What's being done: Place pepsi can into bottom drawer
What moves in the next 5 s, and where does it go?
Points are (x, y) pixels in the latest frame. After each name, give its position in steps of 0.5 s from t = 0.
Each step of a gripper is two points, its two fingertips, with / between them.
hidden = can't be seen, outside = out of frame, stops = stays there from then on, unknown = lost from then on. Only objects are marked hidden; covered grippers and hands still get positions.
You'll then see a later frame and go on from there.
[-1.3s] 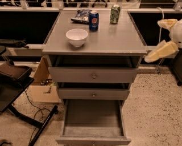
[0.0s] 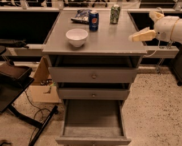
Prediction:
blue pepsi can: (94, 21) (94, 21) (94, 21) (94, 21) (94, 21) (94, 21) (94, 21) (93, 21) (92, 21) (93, 19) (99, 15)
robot gripper: (129, 39)/(150, 13) (116, 28)/(137, 8) (102, 18)/(123, 3) (89, 15)/(111, 4) (81, 15)/(104, 6) (80, 18)/(101, 9) (83, 17)/(97, 10) (86, 16)/(94, 11) (86, 16)/(93, 12) (87, 14)/(95, 9) (92, 9)/(101, 4)

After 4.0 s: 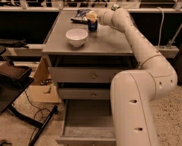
blue pepsi can: (92, 21) (93, 19) (99, 15) (106, 14) (111, 34) (115, 56) (116, 69) (115, 80) (111, 90) (108, 100) (107, 104)
robot gripper: (86, 16)/(93, 12) (87, 14)/(95, 9) (92, 9)/(101, 4) (100, 8)/(109, 1) (105, 31)/(115, 20) (109, 54)/(119, 43) (111, 67)/(119, 58) (110, 79)/(118, 70) (106, 90)/(113, 81) (105, 100)/(110, 91) (104, 104)/(109, 96)

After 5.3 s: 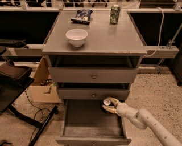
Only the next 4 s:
blue pepsi can: (106, 106) (104, 112) (102, 117) (101, 119) (101, 119) stops
robot gripper: (103, 106)/(107, 98) (101, 113)/(105, 104) (99, 119)/(103, 110) (99, 120)/(103, 111) (99, 121)/(103, 111) (98, 121)/(103, 111) (98, 127)/(107, 108) (100, 129)/(109, 108) (105, 132)/(113, 109)

